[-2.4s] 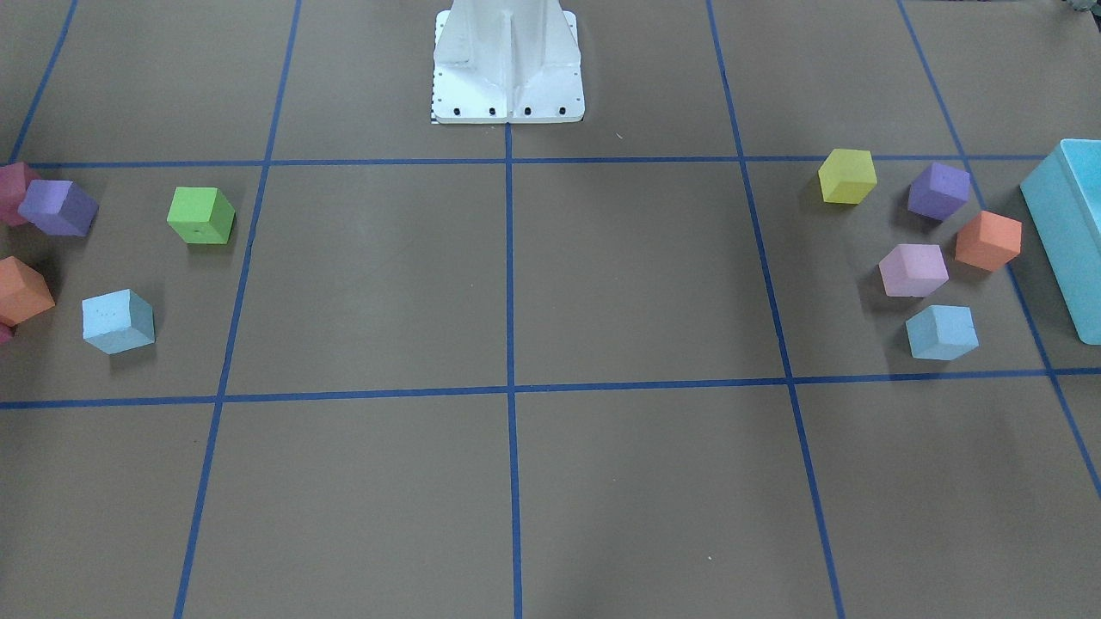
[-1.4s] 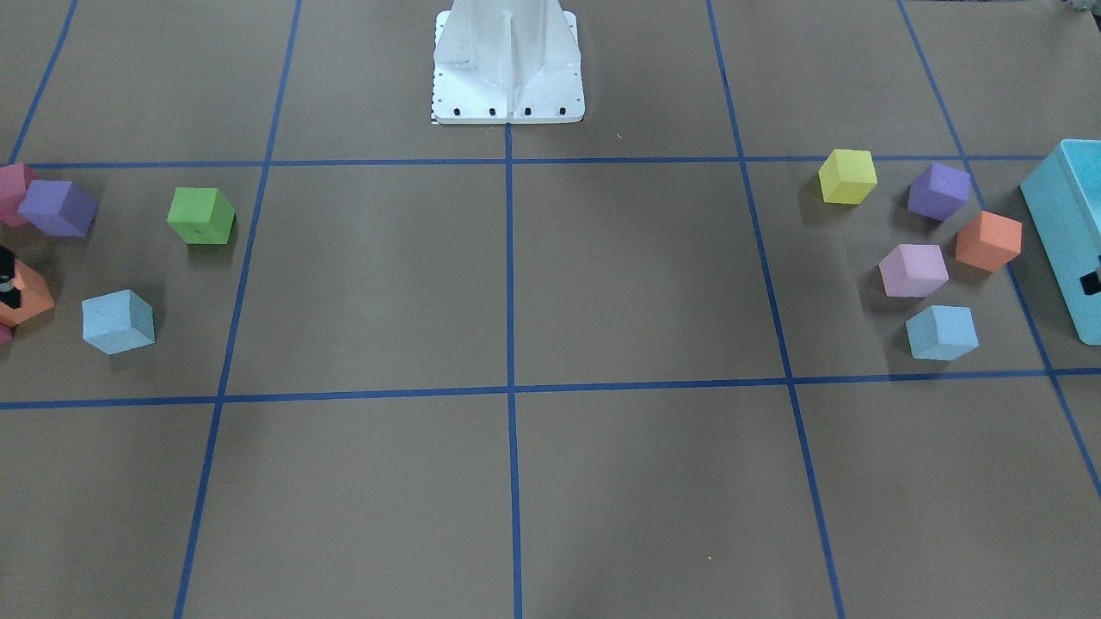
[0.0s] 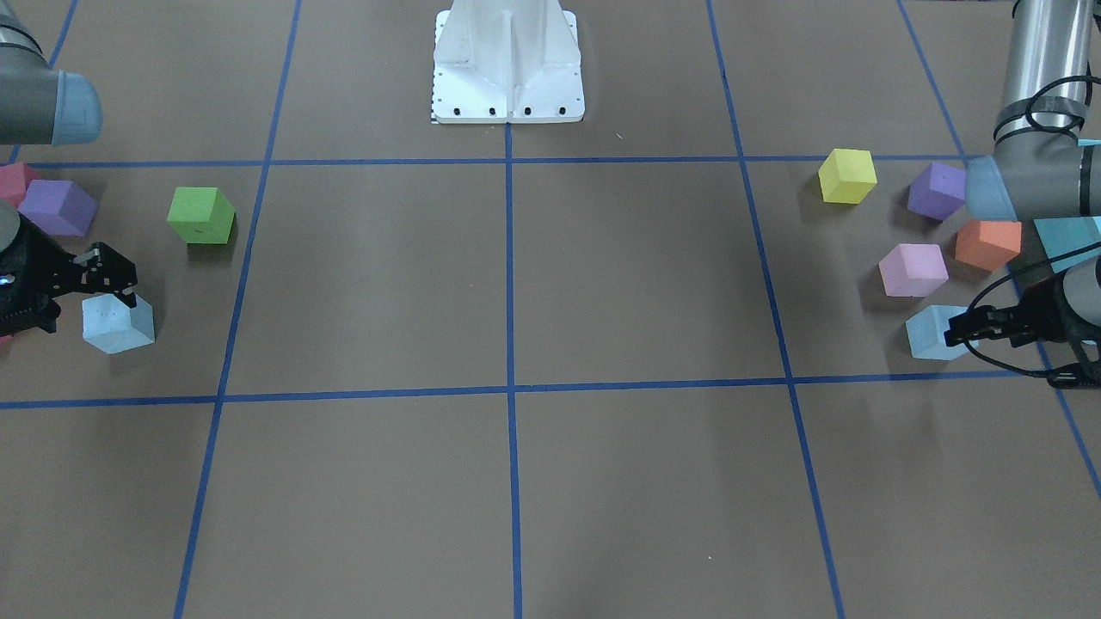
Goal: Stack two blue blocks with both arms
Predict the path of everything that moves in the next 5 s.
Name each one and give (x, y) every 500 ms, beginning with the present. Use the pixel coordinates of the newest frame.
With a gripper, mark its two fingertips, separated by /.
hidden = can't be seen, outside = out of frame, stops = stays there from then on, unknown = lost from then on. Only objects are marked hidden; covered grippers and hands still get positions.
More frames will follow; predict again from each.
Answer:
light blue block: (117, 322) (117, 322) (117, 322) (117, 322) (117, 322) (116, 326) (180, 320) (257, 312) (333, 304) (400, 296) (456, 288)
light blue block: (941, 332) (941, 332) (941, 332) (941, 332) (941, 332) (941, 332) (941, 332) (941, 332) (940, 332) (933, 337) (921, 341)
robot's left gripper: (1012, 342)/(950, 340) (1003, 335)/(943, 333) (1000, 334)/(941, 332) (1000, 334)/(940, 331) (1000, 334)/(940, 331) (1000, 334)/(941, 331) (1002, 329)/(944, 327) (993, 324)/(936, 324) (977, 320)/(924, 320) (956, 326)/(921, 326) (942, 334)/(913, 333)
robot's right gripper: (132, 303)/(59, 326) (121, 299)/(49, 321) (126, 306)/(57, 326) (139, 307)/(71, 326) (143, 315)/(81, 334) (141, 327)/(98, 340) (169, 334)/(127, 348) (242, 327)/(196, 339) (358, 307)/(315, 315) (438, 305)/(396, 310) (478, 295)/(438, 298)

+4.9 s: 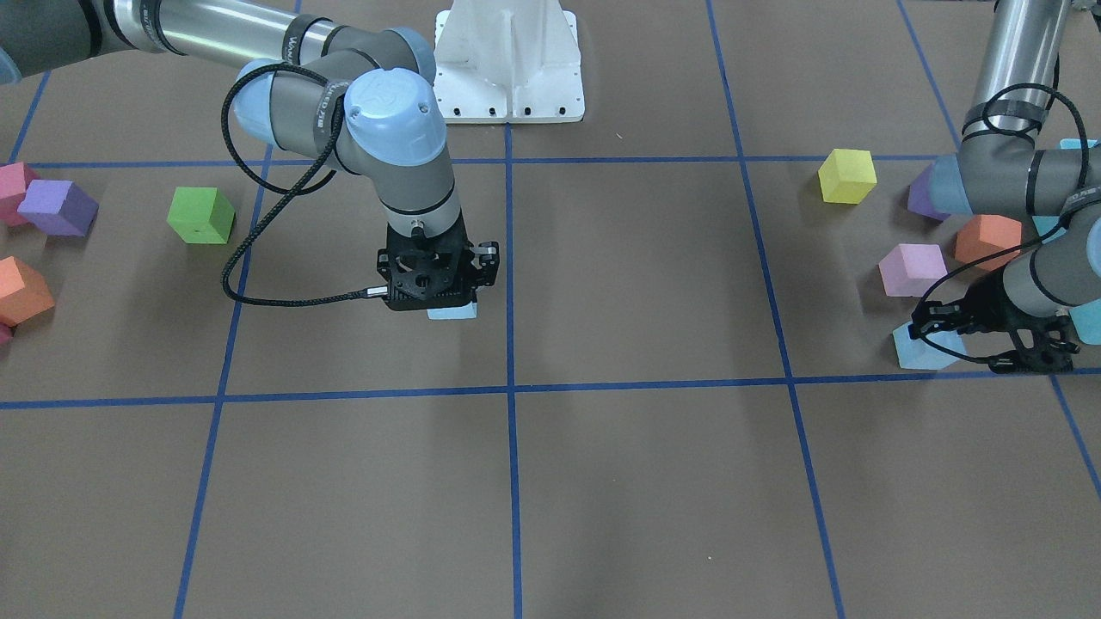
light blue block: (452, 291) (470, 280) (487, 270) (504, 260) stops
light blue block: (927, 340) (897, 344) (866, 347) (835, 351) (773, 339) (690, 321) (573, 293) (528, 261) (512, 238) stops
robot's left gripper: (944, 333)/(914, 332) (929, 344)/(900, 344) (901, 344)/(869, 346) (846, 335)/(813, 338) (803, 327)/(770, 331) (697, 305)/(663, 307) (574, 277)/(539, 278) (541, 250)/(508, 252) (533, 241)/(501, 243) (528, 231)/(496, 233) (528, 225)/(494, 227)
robot's right gripper: (471, 298)/(430, 302) (517, 288)/(478, 290) (527, 274)/(491, 276) (522, 269)/(486, 271) (532, 265)/(477, 269) (489, 282)/(425, 287) (394, 323)/(323, 331) (324, 343)/(250, 353) (312, 348)/(238, 358) (308, 349)/(233, 357) (304, 353)/(230, 361)

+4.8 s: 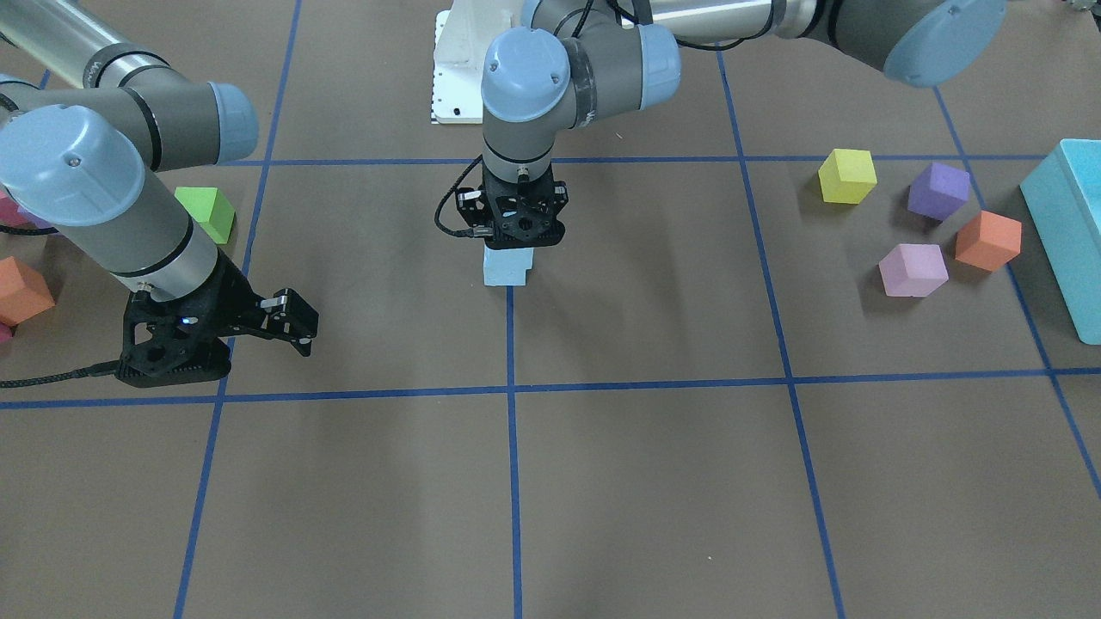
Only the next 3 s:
robot's left gripper: (527, 228)/(495, 229) (529, 224)/(492, 226) (537, 216)/(478, 218) (590, 209)/(523, 207) (852, 263)/(779, 252) (1046, 241)/(977, 230) (1074, 215)/(1012, 203)
robot's right gripper: (306, 350)/(232, 358) (304, 353)/(229, 361) (299, 357)/(223, 364) (108, 387)/(19, 390) outside outside outside

